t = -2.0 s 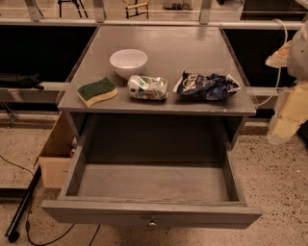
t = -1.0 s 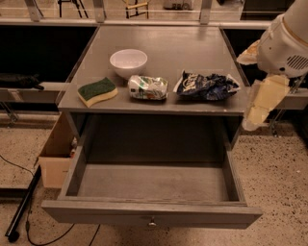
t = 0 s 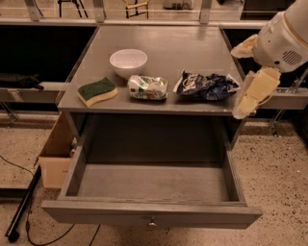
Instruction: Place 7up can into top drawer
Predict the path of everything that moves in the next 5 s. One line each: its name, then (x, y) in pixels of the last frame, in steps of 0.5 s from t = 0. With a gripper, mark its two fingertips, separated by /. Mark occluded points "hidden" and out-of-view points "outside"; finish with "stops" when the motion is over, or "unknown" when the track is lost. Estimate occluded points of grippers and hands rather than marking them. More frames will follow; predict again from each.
robot gripper: (237, 115)/(232, 53) (223, 105)/(234, 45) (202, 82)/(225, 27) (193, 74)/(217, 24) (184, 66)/(208, 20) (176, 71)/(196, 28) (163, 82)/(179, 41) (153, 91)/(164, 53) (148, 102)/(155, 65) (144, 107)/(150, 75) (143, 104)/(147, 79)

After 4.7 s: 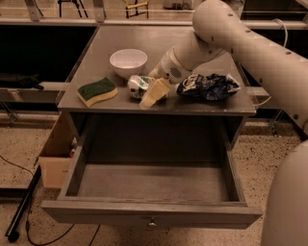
silver and green 7up can: (148, 88) (147, 89) (147, 88) (150, 89) (159, 90) (159, 99) (163, 111) (164, 120) (157, 131) (149, 142) (148, 149)
robot gripper: (143, 106)/(148, 77) (143, 103)/(146, 80) (143, 100)/(146, 81) (147, 99)/(150, 82) (156, 101)/(161, 81) (153, 112)/(163, 91) (156, 124)/(168, 103) (157, 132)/(169, 112) (151, 143)/(162, 123) (145, 154)/(154, 135) (143, 159)/(153, 141)

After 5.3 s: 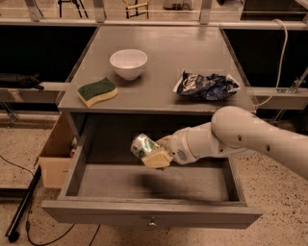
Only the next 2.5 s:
silver and green 7up can: (149, 151) (154, 159) (159, 163) (161, 166) stops
robot gripper: (144, 161)/(154, 144) (149, 167)/(159, 152) (153, 172)/(163, 157) (156, 174)/(166, 160) stops

